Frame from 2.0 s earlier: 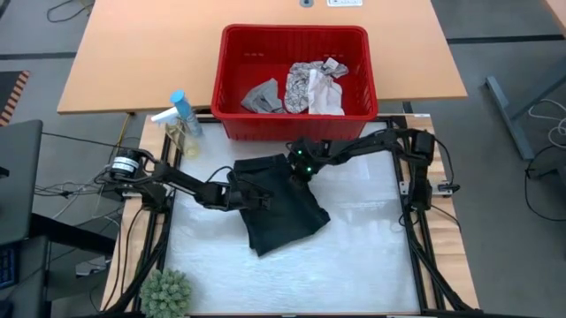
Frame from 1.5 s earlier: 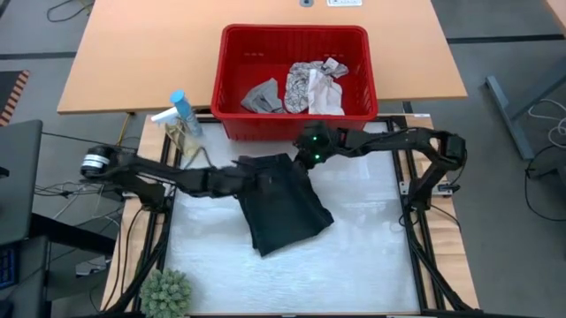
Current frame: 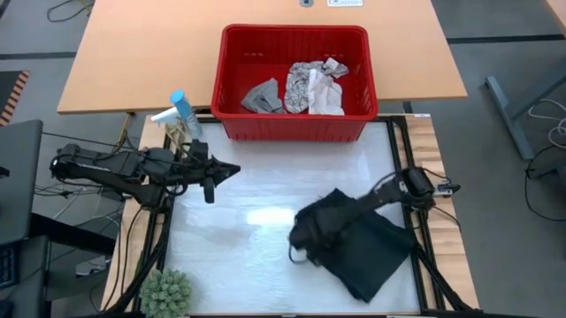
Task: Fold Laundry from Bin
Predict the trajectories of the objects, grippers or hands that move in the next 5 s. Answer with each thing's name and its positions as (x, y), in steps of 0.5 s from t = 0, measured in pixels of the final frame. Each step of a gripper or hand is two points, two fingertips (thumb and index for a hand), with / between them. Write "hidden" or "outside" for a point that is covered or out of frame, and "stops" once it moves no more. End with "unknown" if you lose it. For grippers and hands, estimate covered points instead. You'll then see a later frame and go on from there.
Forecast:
dark folded jeans: (358, 245) (356, 252) (357, 259) (360, 265) stops
hand on the left: outside outside outside outside outside outside outside outside outside (225, 308)/(202, 284) (264, 269)/(239, 238)
robot's left gripper: (241, 168)/(241, 168) (240, 163)/(240, 163) (240, 163)/(240, 163) (239, 166)/(239, 166) (241, 163)/(241, 165) (227, 116)/(235, 130) (219, 63)/(233, 72) (243, 61)/(255, 68) (237, 44)/(249, 52) (240, 27)/(251, 35) (275, 26)/(285, 35)
robot's right gripper: (337, 253)/(337, 253) (326, 265)/(326, 265) (314, 241)/(314, 241) (336, 280)/(336, 280) (314, 242)/(316, 241) (300, 121)/(304, 115) (328, 49)/(339, 44) (311, 52)/(322, 46) (300, 38)/(311, 32) (305, 42)/(316, 36) (337, 41)/(348, 34)

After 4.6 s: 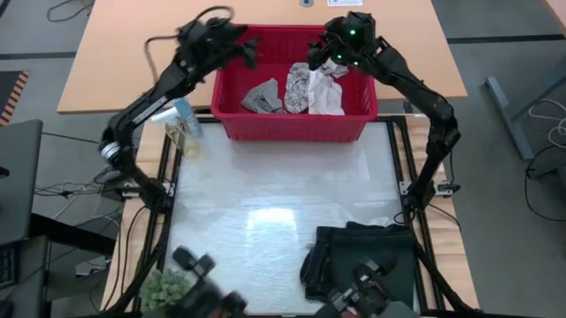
plain gray boxer briefs: (263, 98) (263, 98) (263, 98) (263, 98) (263, 99) (265, 95) (268, 90) (271, 84) (261, 155) (251, 225) (250, 234)
hand on the left: (225, 308)/(202, 284) (265, 266)/(241, 237) (267, 259)/(249, 238) (262, 265)/(249, 247) (257, 272)/(248, 255) outside outside outside outside outside outside
robot's left gripper: (249, 26)/(260, 34) (276, 33)/(286, 41) (268, 68)/(276, 75) (263, 88)/(271, 93) (261, 102)/(268, 108) (267, 94)/(267, 94) (265, 57)/(265, 57) (257, 79)/(257, 79) (245, 161)/(245, 161) (250, 211)/(247, 216) (249, 217)/(246, 229)
robot's right gripper: (310, 41)/(320, 35) (342, 40)/(354, 34) (346, 39)/(358, 34) (347, 40)/(359, 35) (346, 40)/(359, 35) (346, 40)/(358, 35) (352, 37)/(364, 32) (351, 38)/(362, 33) (327, 63)/(336, 58) (323, 104)/(330, 95) (325, 133)/(330, 123)

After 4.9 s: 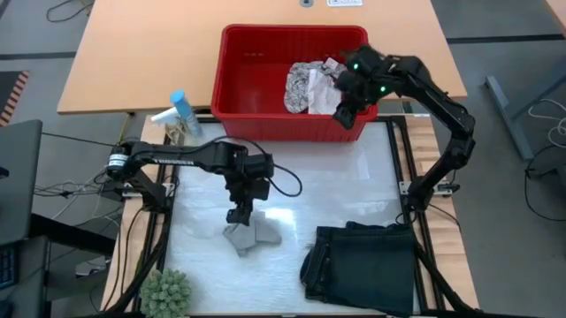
plain gray boxer briefs: (250, 234) (250, 233) (250, 233) (250, 233) (255, 229) (288, 193) (256, 211) (249, 240) stops
robot's left gripper: (252, 212)/(249, 226) (236, 172)/(234, 190) (208, 152)/(206, 172) (207, 164)/(201, 185) (218, 166)/(215, 186) (230, 169)/(229, 190) (227, 176)/(227, 197) (234, 215)/(235, 234) (226, 231)/(227, 249) (230, 235)/(230, 249) (230, 247)/(230, 251)
robot's right gripper: (329, 122)/(334, 113) (296, 188)/(294, 176) (271, 228)/(271, 213) (271, 246)/(274, 233) (278, 222)/(279, 221) (292, 164)/(292, 164) (268, 228)/(268, 223) (286, 239)/(286, 225) (290, 227)/(292, 212) stops

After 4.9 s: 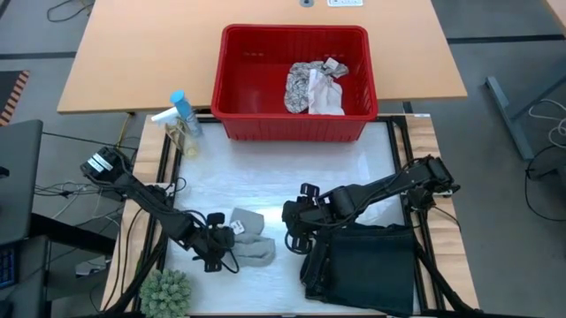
plain gray boxer briefs: (247, 240) (245, 239) (240, 238) (236, 236) (236, 236) (236, 236) (236, 236) (236, 236) (244, 227) (252, 244) (255, 241)
robot's left gripper: (230, 244)/(229, 250) (230, 240)/(230, 240) (225, 234)/(225, 234) (223, 233)/(223, 233) (223, 233)/(223, 233) (225, 231)/(225, 231) (225, 231)/(225, 231) (226, 230)/(226, 230) (228, 223)/(228, 223) (234, 236)/(234, 237) (232, 236)/(232, 236)
robot's right gripper: (290, 227)/(292, 213) (273, 236)/(274, 223) (259, 229)/(261, 217) (259, 241)/(261, 230) (256, 231)/(258, 220) (257, 230)/(258, 220) (254, 231)/(255, 222) (255, 232)/(255, 231) (262, 208)/(262, 208) (279, 229)/(279, 228) (279, 238)/(279, 238)

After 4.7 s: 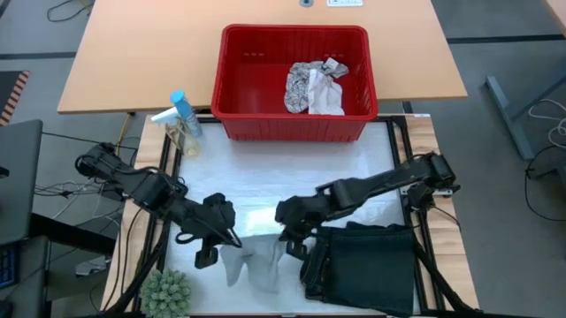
plain gray boxer briefs: (254, 259) (256, 229) (259, 199) (261, 180) (259, 204) (259, 224) stops
robot's left gripper: (234, 243)/(234, 243) (234, 209)/(234, 209) (236, 155)/(236, 155) (241, 176)/(241, 176) (233, 222)/(233, 223) (241, 220)/(239, 232) (251, 216)/(252, 225) (248, 213)/(249, 220) (247, 217)/(248, 223) stops
robot's right gripper: (280, 239)/(280, 238) (277, 218)/(278, 218) (286, 171)/(286, 170) (281, 194)/(281, 193) (275, 246)/(275, 244) (276, 251)/(274, 242) (278, 227)/(280, 212) (275, 226)/(277, 212) (271, 236)/(273, 221) (266, 240)/(269, 225) (263, 239)/(267, 225)

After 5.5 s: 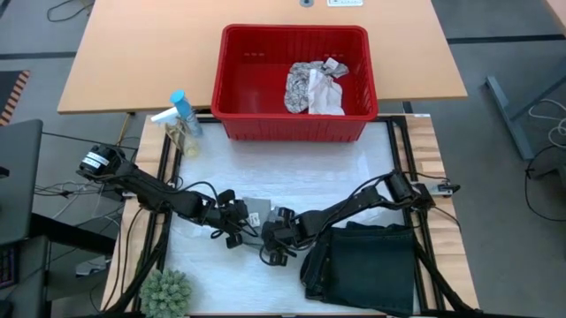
plain gray boxer briefs: (262, 226) (264, 232) (265, 236) (265, 239) (264, 239) (270, 217) (270, 214) (271, 213) (274, 211) (272, 228) (275, 253)
robot's left gripper: (247, 218)/(249, 224) (248, 215)/(249, 221) (251, 213)/(252, 219) (251, 217)/(253, 223) (247, 210)/(250, 215) (246, 208)/(249, 212) (249, 205)/(252, 210) (237, 197)/(240, 202) (235, 194)/(238, 199) (240, 192)/(243, 197) (262, 211)/(262, 218)
robot's right gripper: (269, 242)/(271, 235) (268, 257)/(268, 255) (272, 269)/(270, 262) (275, 266)/(272, 252) (276, 235)/(277, 222) (274, 200)/(277, 189) (265, 215)/(266, 202) (241, 247)/(242, 234) (256, 238)/(258, 231) (263, 257)/(263, 256) (291, 291)/(291, 291)

